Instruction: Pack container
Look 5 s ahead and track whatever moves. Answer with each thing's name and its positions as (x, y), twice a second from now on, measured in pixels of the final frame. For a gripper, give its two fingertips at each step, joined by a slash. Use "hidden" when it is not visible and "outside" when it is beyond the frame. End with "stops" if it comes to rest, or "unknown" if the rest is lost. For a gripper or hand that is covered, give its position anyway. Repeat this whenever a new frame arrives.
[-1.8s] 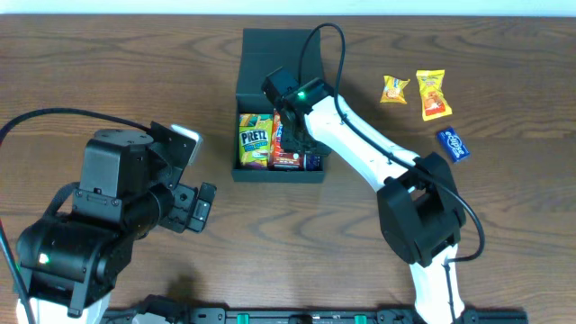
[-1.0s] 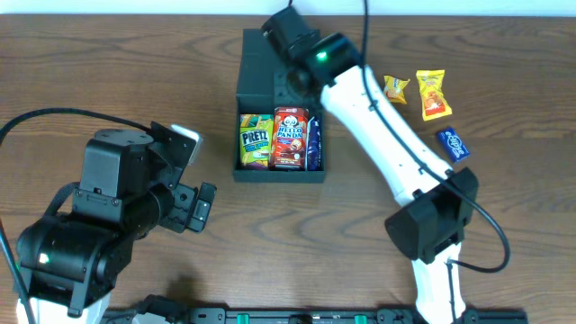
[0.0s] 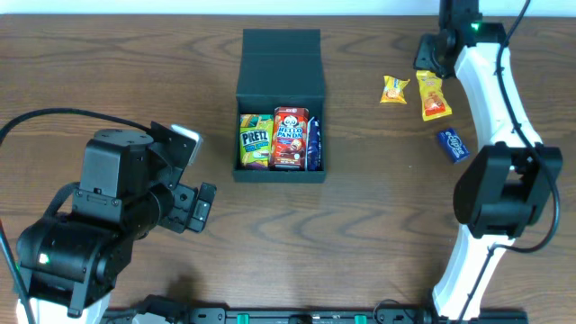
long yellow snack packet: (433, 95) (433, 95) (433, 95) (433, 92) (434, 87) (370, 66) (296, 79) (258, 116) (251, 138) (251, 144) (251, 145)
right gripper: (418, 63)/(446, 70) (417, 75)/(446, 81) (417, 88)/(445, 92) (418, 90)/(443, 94) (421, 86)/(441, 89) (363, 72)/(381, 70) (292, 87)/(308, 81) (254, 123)/(269, 117) (243, 142)/(261, 138) (239, 146)/(262, 145) (249, 127)/(276, 129)

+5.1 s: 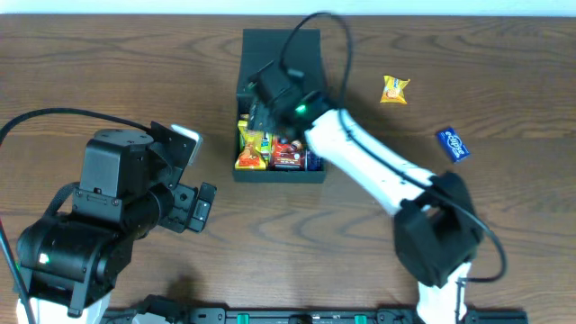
small yellow snack packet: (394, 90) hidden (394, 90) (394, 90) (394, 90) (390, 89) (390, 80) (350, 81) (301, 86) (251, 90) (255, 109)
right gripper: (252, 122)/(279, 124) (309, 85)/(340, 90) (367, 76)/(400, 83) (373, 84)/(404, 90) (373, 90)/(402, 95) (379, 91)/(397, 95) (381, 80)/(397, 84) (344, 82)/(359, 87) (298, 88)/(311, 94) (252, 94)/(264, 101) (253, 109)/(265, 116)

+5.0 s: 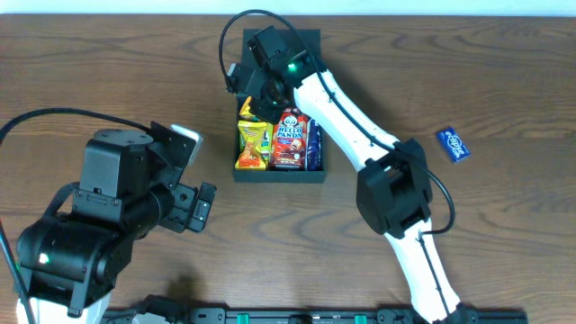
blue Eclipse gum pack: (453, 144) (453, 144) (453, 144) (453, 144) (453, 144) (453, 144) (453, 144) hidden hidden hidden (404, 117)
right gripper: (253, 109)/(265, 116) (250, 111)/(266, 120) (251, 109)/(273, 122) (295, 95)/(319, 102) (376, 97)/(400, 86) (431, 132)/(451, 116) (447, 157)/(464, 133) (445, 157)/(459, 134) (437, 150)/(452, 135) (429, 144)/(445, 136) (397, 119)/(413, 115)

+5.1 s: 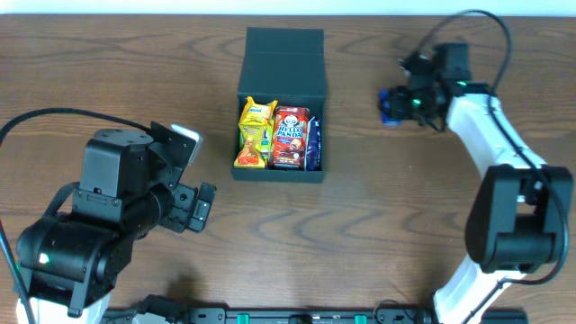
blue Eclipse gum pack: (390, 107) (311, 119) (311, 134) stops
left gripper: (210, 187)/(164, 175) (210, 187)/(164, 175) (210, 187)/(164, 175) (210, 187)/(164, 175) (210, 187)/(164, 175) (211, 180)/(165, 168) (209, 148)/(172, 138) (197, 94)/(187, 88) (196, 59)/(195, 55) (210, 62)/(210, 58) (227, 72)/(227, 68)
right gripper: (383, 109)/(400, 105) (305, 121)/(321, 116) (301, 133)/(320, 131) (299, 133)/(321, 131) (300, 121)/(326, 120) (330, 97)/(352, 97) (365, 88)/(377, 88) (354, 89)/(357, 86) (344, 86)/(344, 82) (338, 85)/(338, 82) (333, 86)/(333, 82)

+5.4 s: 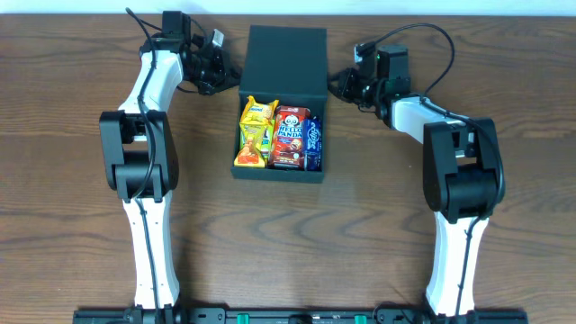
dark green box with hinged lid: (282, 104) (279, 92) (278, 113) (277, 142) stops
left gripper: (240, 80)/(240, 76) (236, 78)/(236, 74) (236, 80)/(236, 76) (236, 82)/(236, 79) (230, 72)/(230, 69) (214, 57)/(214, 54) (202, 82)/(202, 78) (212, 100)/(212, 95) stops
right gripper: (329, 86)/(329, 83) (324, 70)/(324, 65) (315, 74)/(315, 69) (305, 84)/(305, 80) (322, 65)/(322, 61) (360, 32)/(360, 28) (379, 59)/(379, 54) (403, 143)/(411, 138) (405, 234)/(445, 228) (409, 230)/(463, 227) (398, 194)/(447, 194)

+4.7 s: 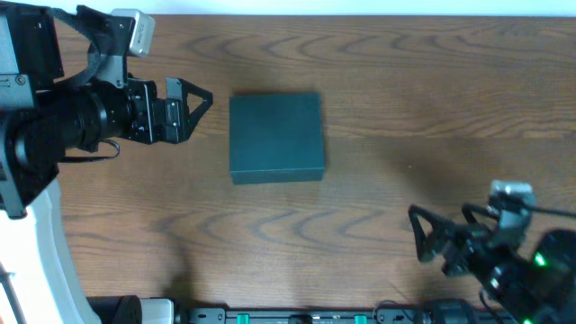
left gripper: (212, 100)/(212, 95) (212, 100)/(212, 95) (212, 100)/(212, 95) (212, 100)/(212, 95) (202, 98)/(178, 95) (181, 118)/(115, 118) (180, 175)/(122, 181) (183, 197)/(130, 206) (187, 194)/(137, 203) stops
right gripper: (411, 208)/(465, 206) (397, 198)/(445, 198) (393, 207)/(439, 209) stops

